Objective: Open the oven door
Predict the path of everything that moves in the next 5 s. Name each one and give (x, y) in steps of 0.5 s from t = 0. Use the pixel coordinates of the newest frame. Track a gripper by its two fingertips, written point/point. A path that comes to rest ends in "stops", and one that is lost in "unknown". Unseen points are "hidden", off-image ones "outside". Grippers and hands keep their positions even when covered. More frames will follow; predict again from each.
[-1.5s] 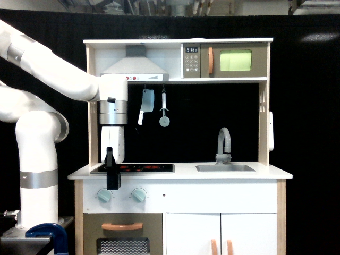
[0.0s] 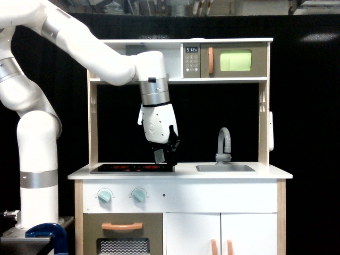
gripper: (155, 160)/(172, 164) (167, 153)/(193, 156) (178, 141)/(207, 144) (184, 131)/(213, 134) (185, 126)/(214, 130) (186, 121)/(214, 124) (190, 107)/(217, 110) (194, 93)/(219, 95) (196, 77)/(221, 79) (199, 67)/(223, 69) (198, 62)/(222, 64)

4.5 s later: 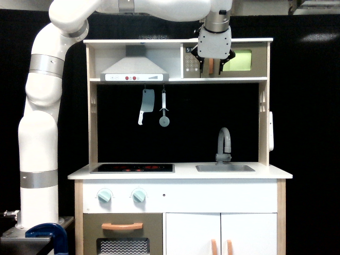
brown toy microwave door: (234, 60) (234, 60) (234, 60) (234, 60) (233, 60) (233, 60) (236, 59) (240, 58) (243, 58) (246, 57) (243, 57)
gripper: (199, 67)/(223, 69) (198, 62)/(222, 64) (199, 60)/(223, 62) (207, 62)/(212, 63) (209, 63)/(209, 63) (211, 63)/(211, 63) (215, 62)/(215, 62) (226, 60)/(226, 60) (235, 59)/(235, 59) (238, 60)/(238, 60) (229, 57)/(250, 59)

